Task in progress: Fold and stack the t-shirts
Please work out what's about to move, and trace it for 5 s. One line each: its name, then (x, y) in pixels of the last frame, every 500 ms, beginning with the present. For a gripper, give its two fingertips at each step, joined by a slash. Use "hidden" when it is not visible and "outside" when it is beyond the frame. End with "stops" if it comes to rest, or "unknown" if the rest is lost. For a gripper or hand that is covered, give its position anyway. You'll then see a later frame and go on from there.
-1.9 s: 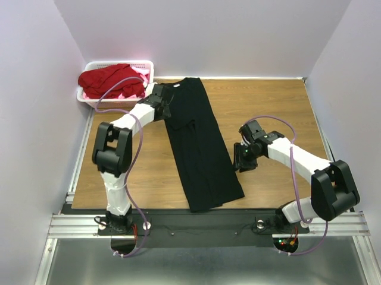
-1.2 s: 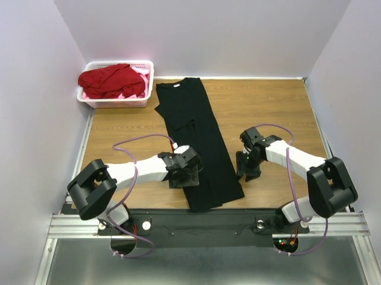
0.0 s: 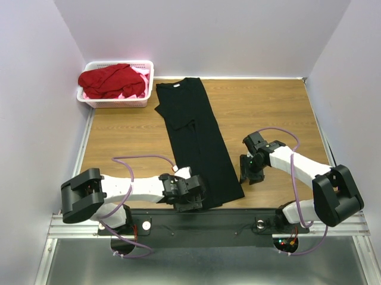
black t-shirt: (198, 144) (198, 144) (198, 144) (198, 144) (198, 144) (199, 144) (199, 144) (191, 128) (189, 123) stops
left gripper: (177, 211)/(200, 208) (180, 210)/(203, 205) (179, 211)/(199, 208) (179, 212)/(197, 209) (182, 211)/(195, 209) (182, 209)/(191, 208) (181, 207)/(188, 205) (177, 168)/(181, 165) (171, 141)/(174, 138) (170, 138)/(174, 135) (170, 136)/(173, 133)
right gripper: (240, 183)/(250, 184) (239, 183)/(248, 184) (241, 188)/(249, 191) (241, 190)/(247, 194) (242, 193)/(246, 196) (244, 190)/(247, 192) (245, 179)/(248, 180) (230, 148)/(233, 150) (218, 128)/(221, 130) (215, 123)/(218, 124) (215, 121)/(218, 123)

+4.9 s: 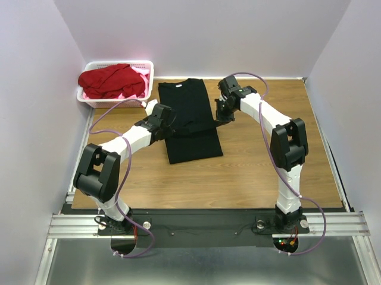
black t-shirt: (188, 122) (188, 121) (188, 121) (188, 121) (188, 121) (188, 120) (188, 120) (189, 121) (190, 121) (196, 132) (198, 135)
left gripper: (170, 136)/(173, 133) (170, 134)/(174, 132) (170, 134)/(174, 131) (168, 133)/(174, 130) (165, 136)/(176, 131) (173, 153)/(187, 149) (175, 153)/(187, 150) (175, 156)/(186, 153) (176, 159)/(185, 156) (178, 170)/(186, 168) (174, 178)/(184, 175)
right gripper: (215, 122)/(218, 123) (215, 121)/(218, 122) (214, 121)/(218, 122) (212, 120)/(216, 121) (204, 122)/(211, 120) (198, 128)/(205, 127) (195, 123)/(201, 122) (207, 136)/(212, 136) (218, 150)/(222, 150) (229, 164)/(233, 166) (231, 167)/(235, 169)

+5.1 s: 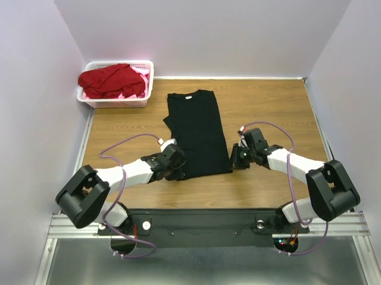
left gripper: (173, 179)/(183, 176) (168, 179)/(180, 175) (169, 164)/(180, 160) (170, 150)/(179, 146) (170, 180)/(189, 177) (164, 185)/(186, 179) (167, 182)/(187, 178) (173, 180)/(188, 176) (173, 180)/(188, 176) (174, 180)/(188, 176) (176, 186)/(188, 183)
right gripper: (231, 167)/(235, 169) (233, 160)/(239, 162) (231, 148)/(237, 150) (228, 137)/(234, 138) (230, 158)/(241, 161) (233, 168)/(248, 172) (232, 170)/(246, 173) (231, 171)/(239, 173) (226, 172)/(232, 171) (227, 170)/(231, 170) (230, 175)/(234, 176)

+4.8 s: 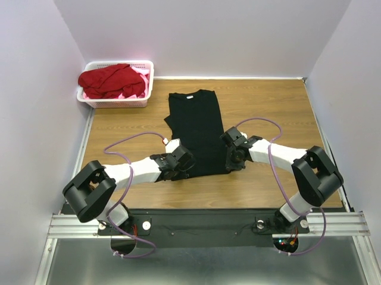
black t-shirt: (198, 135) (202, 150) (202, 147) (201, 137) (201, 134) (200, 133) (199, 132) (199, 130) (200, 129) (200, 122) (200, 120)
left gripper: (174, 180)/(188, 176) (179, 194)/(188, 192) (181, 182)/(186, 180) (178, 156)/(183, 153) (175, 141)/(179, 138) (173, 133)/(177, 130) (173, 127)/(176, 124) (173, 123)/(176, 120) (173, 120)/(177, 118) (175, 113)/(178, 111) (176, 115)/(181, 112)
right gripper: (226, 170)/(230, 170) (236, 183)/(239, 185) (236, 165)/(240, 166) (230, 135)/(234, 136) (225, 120)/(229, 121) (222, 112)/(225, 113) (220, 108)/(224, 109) (219, 106)/(223, 108) (221, 108)/(224, 109) (223, 101)/(226, 102) (222, 105)/(226, 106)

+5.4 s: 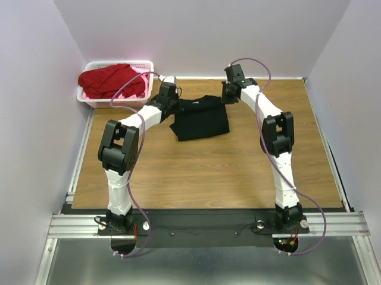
black t-shirt: (201, 118) (198, 116) (198, 116) (198, 116) (198, 116) (198, 116) (199, 116) (199, 124) (200, 143) (202, 151) (201, 151)
left gripper: (177, 112)/(182, 110) (172, 112)/(179, 109) (177, 113)/(186, 108) (180, 124)/(194, 119) (178, 133)/(192, 128) (177, 135)/(189, 129) (177, 134)/(187, 129) (177, 139)/(183, 136) (175, 159)/(181, 156) (176, 167)/(182, 164) (173, 163)/(179, 160)
right gripper: (222, 103)/(226, 104) (222, 95)/(231, 97) (222, 105)/(231, 107) (223, 114)/(232, 116) (224, 119)/(232, 121) (225, 121)/(231, 123) (226, 124)/(231, 125) (226, 135)/(230, 135) (229, 151)/(233, 153) (222, 158)/(229, 159) (213, 152)/(221, 153)

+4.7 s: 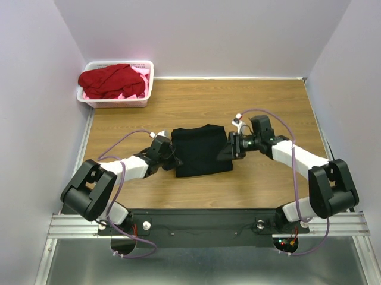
left gripper: (176, 167)/(182, 164) (171, 161)/(177, 158) (166, 156)/(173, 151) (161, 150)/(168, 145) (165, 144)/(174, 139) (168, 138)/(179, 133) (166, 155)/(174, 151) (163, 162)/(171, 157) (173, 160)/(185, 156) (181, 157)/(195, 155) (172, 153)/(186, 149)
right gripper: (217, 158)/(226, 160) (210, 148)/(217, 149) (203, 138)/(209, 139) (196, 128)/(201, 128) (200, 124)/(206, 125) (205, 120)/(212, 122) (211, 153)/(218, 155) (215, 159)/(222, 161) (224, 150)/(235, 153) (235, 147)/(250, 149) (244, 148)/(258, 150)

